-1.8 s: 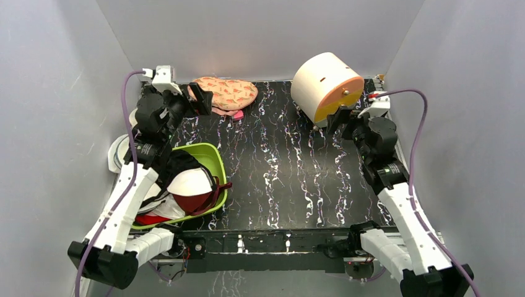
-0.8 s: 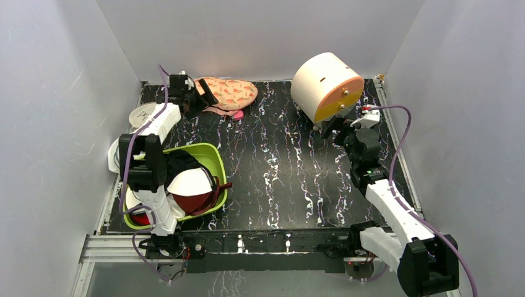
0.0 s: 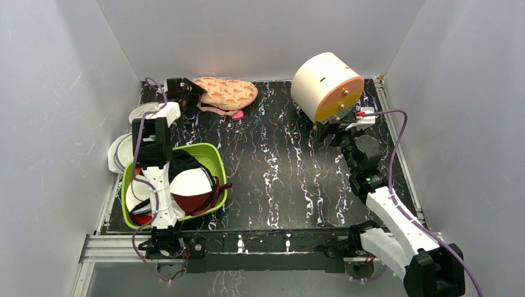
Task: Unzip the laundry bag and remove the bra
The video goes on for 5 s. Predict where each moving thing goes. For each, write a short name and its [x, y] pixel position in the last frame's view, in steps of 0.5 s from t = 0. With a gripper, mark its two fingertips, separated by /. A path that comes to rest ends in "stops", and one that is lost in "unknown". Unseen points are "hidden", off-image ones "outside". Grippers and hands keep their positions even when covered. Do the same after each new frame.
peach patterned laundry bag: [223, 94] [224, 92] [227, 65] [257, 96] [273, 132] [273, 141] [270, 140] [262, 139] [258, 138] stops
robot's left gripper: [199, 108]/[207, 92] [206, 95]/[207, 91] [206, 61]/[206, 61] [241, 86]/[241, 86] [259, 118]/[259, 118] [240, 119]/[257, 120] [243, 117]/[259, 116] [237, 114]/[254, 114] [259, 126]/[277, 133] [258, 139]/[276, 149] [227, 108]/[251, 113]
robot's right gripper: [318, 121]/[342, 120] [318, 122]/[342, 121] [317, 123]/[341, 122] [316, 123]/[339, 123] [302, 132]/[322, 130] [288, 148]/[306, 149] [278, 166]/[298, 164] [255, 159]/[275, 155] [287, 144]/[311, 141] [301, 139]/[326, 139] [280, 140]/[302, 138]

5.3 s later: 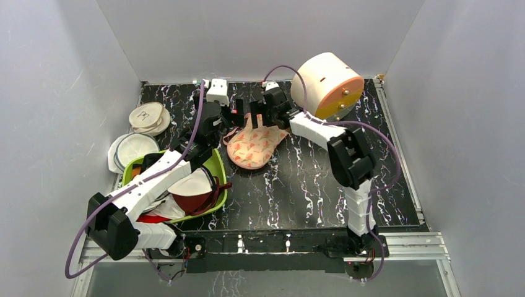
peach patterned laundry bag: [256, 140] [264, 151] [263, 171] [262, 172] [261, 172] [262, 171] [257, 170] [253, 170] [255, 169] stops
robot's left gripper: [214, 104]/[239, 106] [217, 107]/[242, 109] [235, 113]/[258, 118] [269, 135]/[286, 143] [288, 160]/[301, 171] [287, 164]/[290, 167] [279, 156]/[279, 156] [272, 147]/[272, 147] [275, 147]/[275, 147] [280, 152]/[280, 152] [281, 153]/[281, 153]
robot's right gripper: [254, 121]/[274, 118] [265, 136]/[285, 135] [274, 140]/[295, 139] [321, 121]/[348, 122] [338, 130]/[364, 131] [342, 136]/[368, 137] [332, 135]/[358, 136] [302, 145]/[323, 142] [294, 156]/[302, 152] [290, 152]/[295, 149] [291, 150]/[294, 149]

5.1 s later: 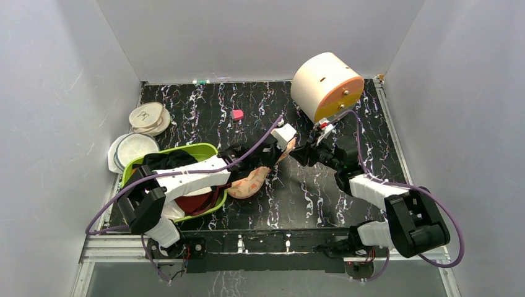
robot's left gripper: [281, 153]/[281, 153] [282, 154]/[282, 154] [282, 154]/[282, 154] [279, 156]/[279, 156] [281, 157]/[281, 157] [282, 159]/[282, 159] [282, 159]/[282, 159] [283, 159]/[283, 159] [283, 162]/[284, 163] [289, 156]/[299, 168] [294, 161]/[298, 163]
robot's right gripper: [290, 152]/[294, 149] [293, 149]/[296, 147] [290, 156]/[301, 148] [290, 164]/[300, 152] [290, 162]/[295, 154] [290, 160]/[292, 157] [290, 159]/[290, 159] [295, 156]/[295, 156] [298, 152]/[298, 152] [296, 157]/[296, 157] [298, 164]/[298, 164]

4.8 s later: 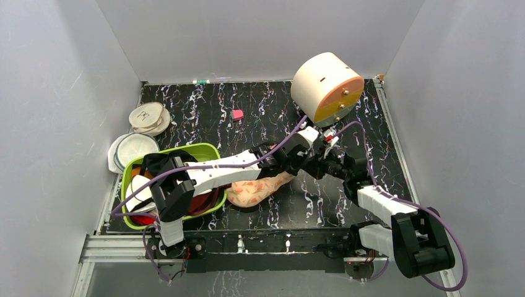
peach patterned laundry bag: [261, 179] [259, 180] [261, 174] [276, 149] [279, 148] [282, 149] [285, 147] [284, 147] [280, 149] [280, 154] [281, 158]
robot's left gripper: [295, 161]/[298, 163] [297, 168]/[297, 168] [296, 170]/[296, 170] [302, 159]/[302, 159] [282, 170]/[292, 184] [290, 163]/[306, 177] [293, 158]/[301, 165] [287, 163]/[287, 163] [271, 166]/[271, 167] [269, 155]/[286, 169] [282, 157]/[297, 171]
robot's right gripper: [298, 164]/[298, 164] [300, 164]/[300, 164] [303, 163]/[303, 163] [315, 159]/[315, 159] [305, 167]/[305, 167] [303, 166]/[303, 166] [302, 167]/[302, 167] [304, 167]/[304, 167] [305, 167]/[305, 167] [294, 173]/[294, 173] [290, 176]/[290, 176]

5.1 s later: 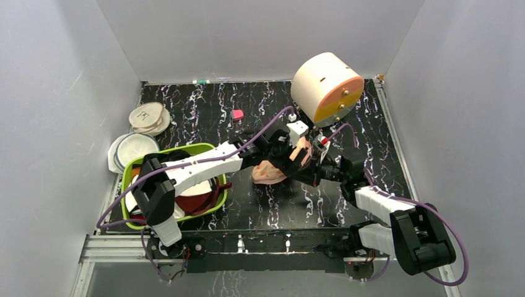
peach patterned laundry bag: [281, 158] [281, 156] [281, 153] [279, 149] [280, 152] [281, 153] [281, 153] [280, 157] [276, 160] [269, 165] [268, 166]
robot's left gripper: [283, 155]/[298, 170] [277, 169]/[290, 182] [277, 168]/[279, 169] [264, 167]/[274, 176] [281, 160]/[293, 173] [279, 169]/[279, 169] [265, 170]/[265, 170] [272, 160]/[286, 172] [282, 166]/[290, 173] [275, 170]/[275, 170] [260, 170]/[260, 170]
robot's right gripper: [290, 175]/[290, 175] [290, 175]/[290, 175] [291, 170]/[291, 170] [296, 169]/[296, 169] [292, 170]/[292, 170] [291, 171]/[291, 171] [294, 166]/[294, 166] [289, 168]/[289, 168] [285, 170]/[285, 170] [285, 171]/[285, 171] [301, 160]/[301, 160]

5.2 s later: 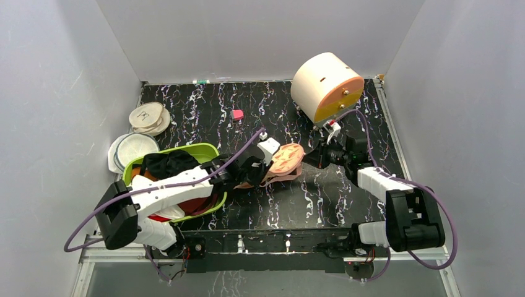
peach patterned laundry bag: [269, 166] [265, 178] [265, 177] [272, 163] [277, 152] [274, 152] [271, 152] [267, 154] [262, 164] stops
robot's left gripper: [261, 171]/[265, 174] [280, 158]/[294, 169] [292, 166]/[293, 167] [286, 161]/[286, 161] [278, 164]/[284, 171] [286, 167]/[291, 173] [281, 166]/[281, 166] [276, 167]/[276, 167] [273, 168]/[273, 168] [281, 164]/[281, 164] [272, 151]/[289, 168]
robot's right gripper: [301, 158]/[301, 158] [297, 164]/[297, 164] [298, 165]/[298, 165] [312, 160]/[312, 160] [300, 168]/[300, 168] [293, 174]/[293, 174] [293, 171]/[293, 171] [297, 170]/[297, 170] [294, 170]/[294, 170] [299, 161]/[306, 158] [313, 142]/[331, 143]

